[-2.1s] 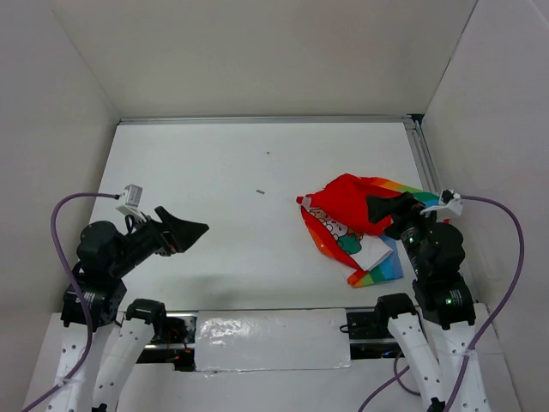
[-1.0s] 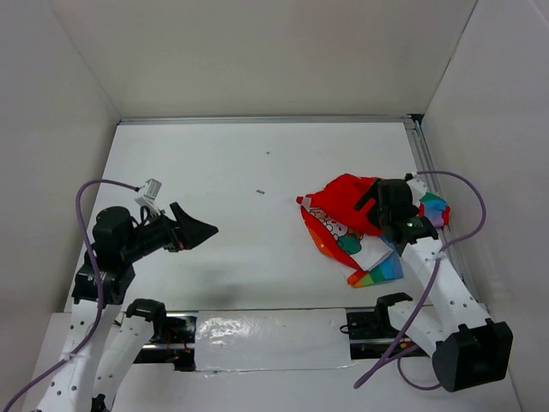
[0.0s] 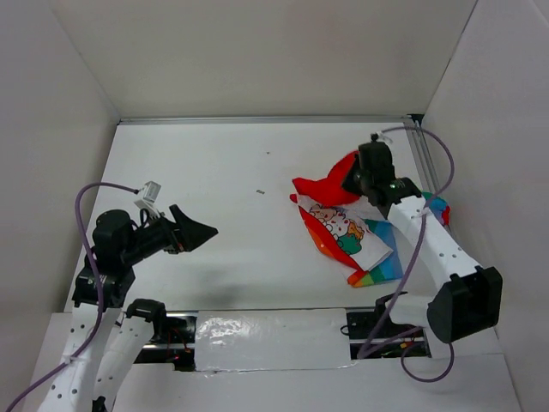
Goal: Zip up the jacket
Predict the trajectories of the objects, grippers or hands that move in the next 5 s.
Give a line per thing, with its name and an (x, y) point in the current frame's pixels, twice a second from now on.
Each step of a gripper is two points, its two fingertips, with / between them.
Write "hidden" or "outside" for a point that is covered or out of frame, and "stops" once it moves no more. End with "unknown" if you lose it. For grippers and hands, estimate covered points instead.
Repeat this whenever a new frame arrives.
red, white and rainbow jacket: (360, 219) (286, 202) (274, 209) (287, 232) (287, 232) (288, 235) (285, 232) (285, 232) (285, 231) (288, 225) (297, 206)
robot's left gripper: (200, 230)/(216, 228) (196, 233)/(213, 229) (196, 232)/(214, 226) (202, 222)/(222, 210) (229, 235)/(249, 227) (261, 292)/(278, 292) (260, 277)/(287, 278) (229, 214)/(254, 207) (255, 222)/(266, 220) (265, 207)/(265, 207) (243, 177)/(243, 177)
robot's right gripper: (342, 182)/(342, 182) (264, 113)/(264, 113) (354, 167)/(354, 167) (345, 206)/(371, 218) (314, 240)/(332, 249) (318, 199)/(325, 202) (309, 189)/(332, 191) (312, 224)/(335, 227) (308, 234)/(325, 236) (321, 212)/(321, 212) (354, 176)/(354, 176)

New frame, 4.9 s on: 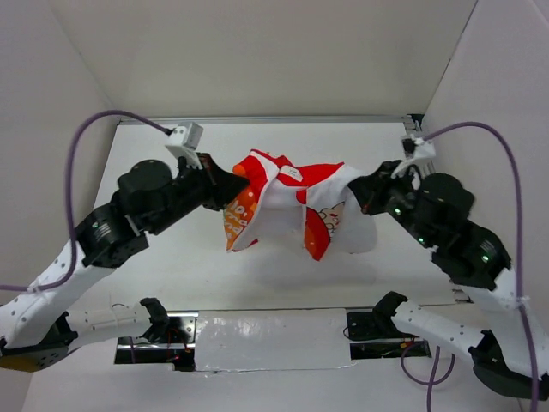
red, white and rainbow jacket: (296, 203) (302, 229) (300, 230) (299, 230) (297, 228) (294, 222) (292, 221) (288, 218) (280, 216) (276, 221) (275, 217)
robot's left gripper: (247, 177)/(247, 177) (257, 188)/(257, 188) (242, 198)/(267, 187) (196, 264)/(219, 246) (204, 275)/(225, 259) (210, 261)/(233, 248) (229, 250)/(242, 245) (237, 252)/(237, 252) (237, 272)/(237, 272) (237, 283)/(246, 281) (245, 280)/(245, 280)
robot's right gripper: (347, 179)/(347, 179) (340, 175)/(340, 175) (322, 183)/(350, 188) (270, 251)/(295, 245) (243, 248)/(264, 245) (253, 226)/(276, 222) (288, 267)/(312, 267) (295, 253)/(300, 253) (305, 233)/(307, 233) (287, 239)/(306, 240) (339, 232)/(364, 241)

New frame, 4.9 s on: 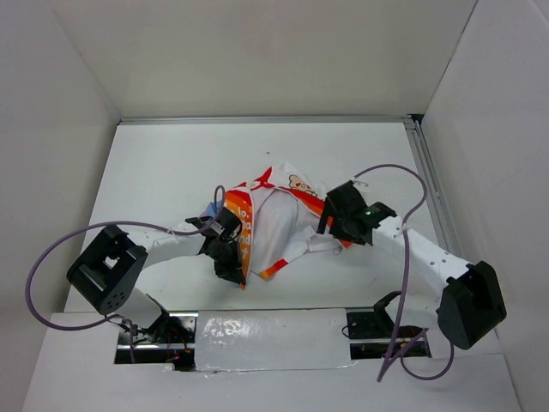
red, white and rainbow jacket: (274, 221) (280, 200) (275, 195) (274, 195) (269, 202) (263, 210) (263, 217) (264, 219) stops
robot's left gripper: (243, 282)/(244, 282) (242, 243)/(242, 243) (234, 231)/(234, 231) (232, 231)/(232, 231) (234, 230)/(234, 230) (247, 225)/(247, 225) (258, 229)/(258, 229) (262, 220)/(262, 220) stops
robot's right gripper: (323, 231)/(349, 238) (339, 234)/(363, 242) (327, 239)/(351, 242) (326, 234)/(348, 237) (330, 237)/(331, 237) (300, 217)/(300, 217) (275, 225)/(275, 225) (267, 228)/(267, 228) (268, 225)/(268, 225) stops

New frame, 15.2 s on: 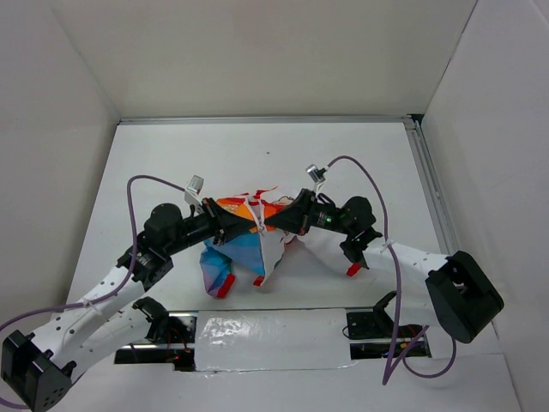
red, white and rainbow jacket: (268, 237) (271, 241) (272, 243) (273, 244) stops
robot's left gripper: (255, 222)/(255, 222) (254, 215)/(254, 215) (257, 210)/(257, 210) (259, 209)/(259, 209) (259, 208)/(259, 208) (260, 210)/(260, 210) (265, 210)/(265, 210) (265, 210)/(265, 210) (268, 212)/(268, 212) (269, 215)/(269, 215) (273, 217)/(273, 217)
robot's right gripper: (264, 220)/(264, 220) (271, 219)/(271, 219) (271, 212)/(271, 212) (270, 212)/(270, 212) (272, 210)/(272, 210) (272, 210)/(272, 210) (274, 209)/(274, 209) (275, 208)/(275, 208) stops

